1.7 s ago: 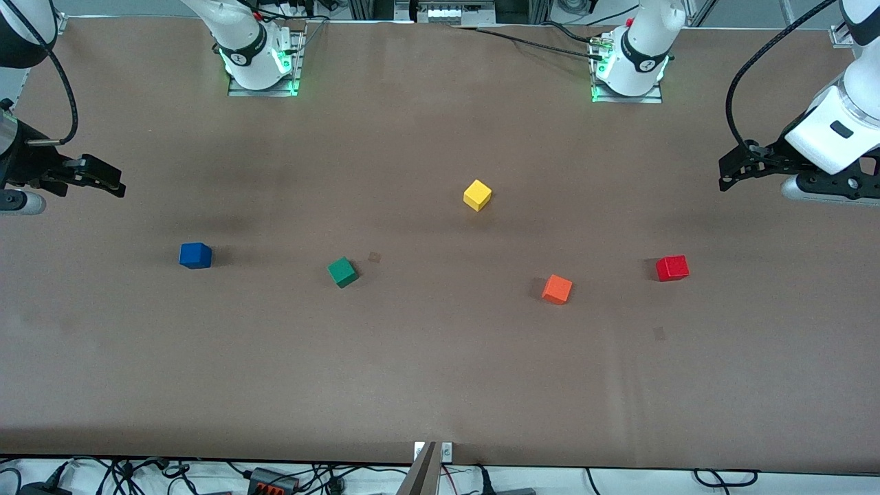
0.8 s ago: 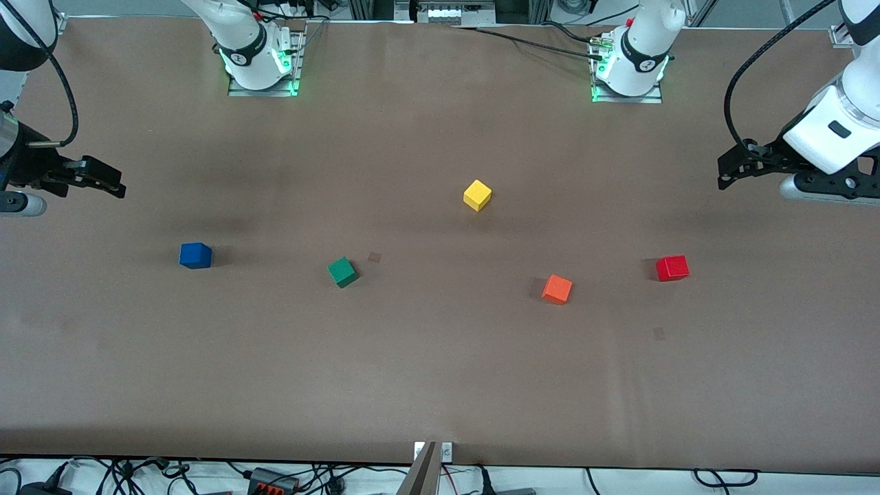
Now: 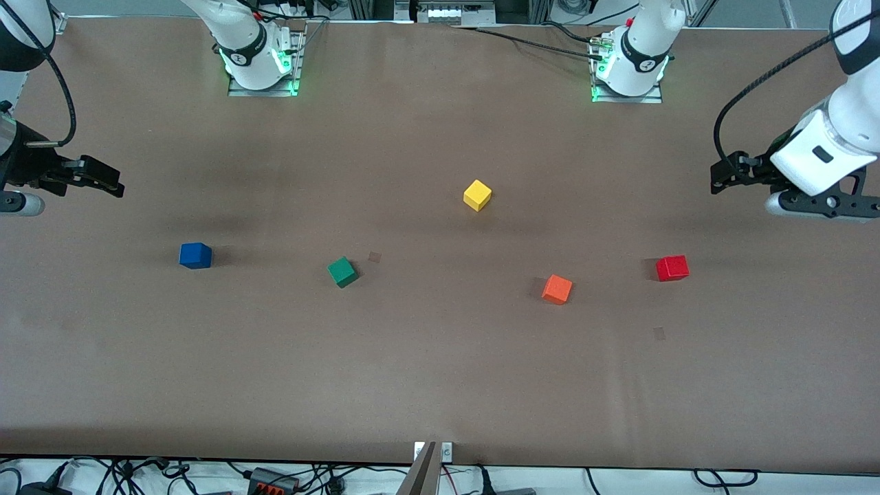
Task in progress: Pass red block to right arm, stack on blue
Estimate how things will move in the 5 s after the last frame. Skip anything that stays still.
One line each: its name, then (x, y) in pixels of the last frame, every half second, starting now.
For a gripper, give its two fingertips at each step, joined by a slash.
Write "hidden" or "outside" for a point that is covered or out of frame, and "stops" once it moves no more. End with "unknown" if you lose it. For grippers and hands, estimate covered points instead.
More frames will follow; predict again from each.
red block: (672, 268) (672, 268) (672, 268) (672, 268) (672, 268) (678, 275) (691, 286) (696, 288) (667, 293) (584, 272) (490, 243)
robot's left gripper: (714, 188)/(768, 193) (698, 214)/(748, 217) (699, 253)/(741, 252) (672, 265)/(710, 264) (656, 266)/(690, 265) (661, 268)/(681, 268) (694, 284)/(717, 292) (681, 280)/(702, 297) (656, 282)/(673, 304) (581, 261)/(589, 288) (483, 221)/(484, 254)
robot's right gripper: (68, 191)/(119, 192) (71, 188)/(122, 189) (71, 187)/(122, 188) (105, 184)/(153, 182) (161, 197)/(196, 193) (180, 202)/(211, 199) (230, 215)/(248, 211) (270, 232)/(269, 233) (289, 239)/(281, 238) (312, 236)/(304, 229) (323, 234)/(311, 227)

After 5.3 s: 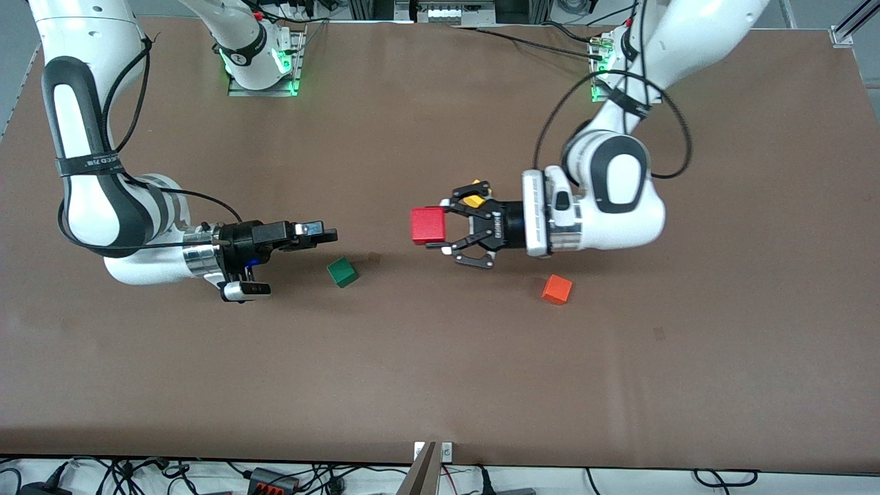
red block: (428, 226) (389, 220) (389, 222) (389, 224) (389, 224) (389, 228) (389, 230) (381, 234) (345, 244) (284, 253) (207, 254)
robot's left gripper: (423, 213)/(424, 244) (386, 210)/(388, 239) (386, 214)/(389, 243) (385, 214)/(387, 243) (385, 214)/(387, 243) (385, 217)/(388, 246) (393, 214)/(398, 259) (443, 217)/(443, 266) (538, 198)/(525, 246) (585, 190)/(574, 236) (644, 182)/(656, 228)
robot's right gripper: (337, 233)/(324, 226) (362, 225)/(351, 218) (384, 223)/(378, 216) (387, 225)/(381, 218) (397, 224)/(394, 216) (401, 224)/(399, 218) (401, 226)/(398, 220) (394, 229)/(393, 224) (351, 238)/(360, 230) (279, 252)/(297, 244) (197, 250)/(219, 245)

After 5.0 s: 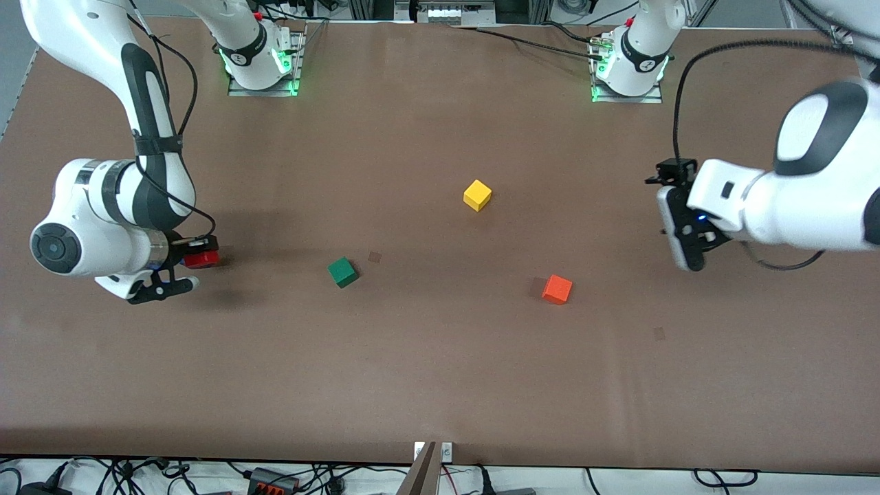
red block: (201, 254) (187, 248) stops
robot's left gripper: (651, 182)/(666, 228) (692, 187)/(741, 214) (718, 185)/(773, 189) (746, 172)/(803, 172) (735, 171)/(791, 172) (735, 175)/(791, 176) stops
robot's right gripper: (193, 251)/(215, 246) (177, 245)/(200, 242) (175, 242)/(197, 239) (176, 244)/(198, 242) (177, 244)/(199, 242) (179, 244)/(201, 242) (174, 244)/(203, 242) (147, 248)/(187, 244) (105, 241)/(152, 240) (78, 225)/(131, 227) (61, 224)/(115, 228)

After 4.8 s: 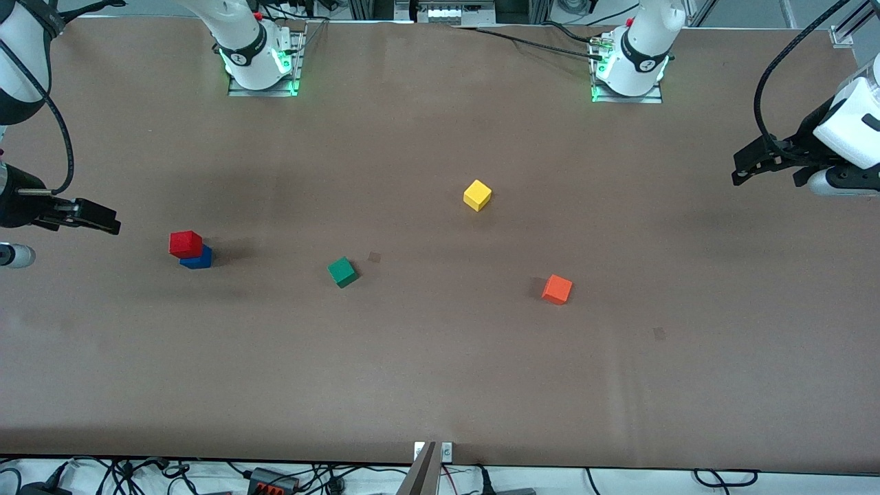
robot's right gripper: (61, 224)/(115, 228) (48, 220)/(102, 224) (32, 216)/(85, 220) (42, 205)/(93, 208) (49, 186)/(101, 189) stops

